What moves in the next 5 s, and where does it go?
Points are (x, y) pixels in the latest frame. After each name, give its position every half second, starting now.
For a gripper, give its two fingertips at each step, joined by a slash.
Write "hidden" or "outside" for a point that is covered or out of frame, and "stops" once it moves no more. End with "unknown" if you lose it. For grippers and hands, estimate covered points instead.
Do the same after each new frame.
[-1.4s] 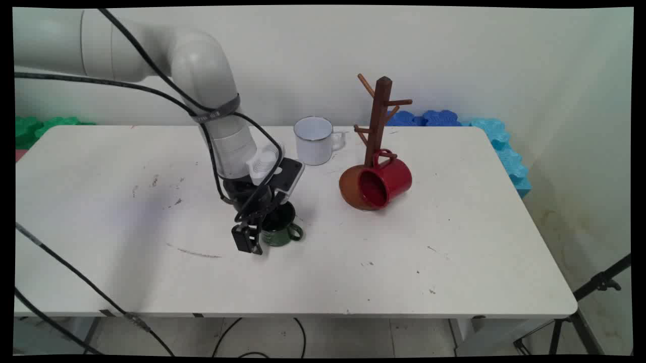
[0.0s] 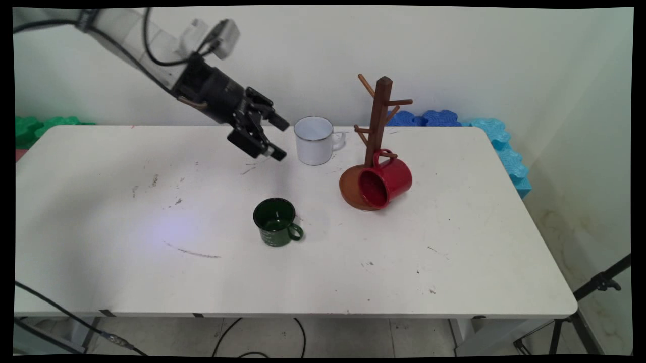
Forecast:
black robot gripper: (283, 157)/(287, 127) (285, 144)/(286, 116) (287, 131)/(286, 106) (301, 125)/(295, 102) (338, 154)/(322, 130) (366, 190)/(345, 166) (383, 204)/(360, 180) (397, 208)/(372, 183) (408, 210)/(381, 186) (412, 209)/(385, 186) (416, 206)/(389, 186)

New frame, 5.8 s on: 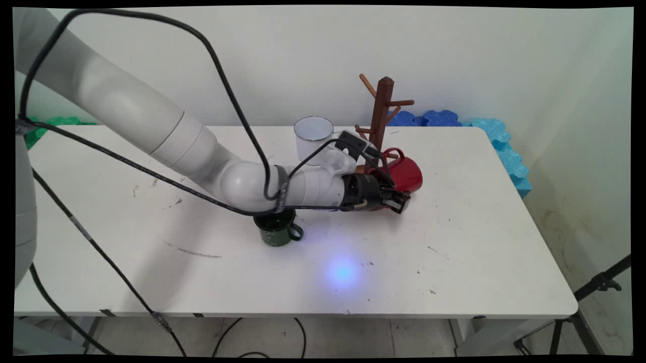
red mug: (395, 177) (397, 177) (398, 175) (398, 174) (398, 173) (372, 164) (352, 155) (311, 139) (288, 134) (276, 135) (273, 146)
black robot gripper: (410, 196)/(403, 190) (413, 195)/(406, 189) (412, 194)/(405, 188) (411, 194)/(404, 187) (410, 194)/(403, 187) (380, 187)/(376, 179) (354, 178)/(351, 170) (309, 160)/(309, 152) (285, 154)/(286, 146) (271, 155)/(273, 147) (266, 163)/(269, 155)

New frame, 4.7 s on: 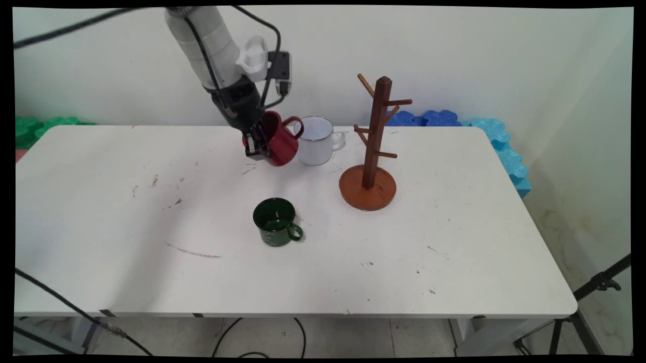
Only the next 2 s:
red mug: (273, 138) (273, 152) (276, 163) (281, 169) (285, 171)
black robot gripper: (268, 157)/(270, 149) (265, 169)/(268, 161) (267, 179)/(270, 171) (271, 185)/(274, 177) (275, 186)/(278, 178)

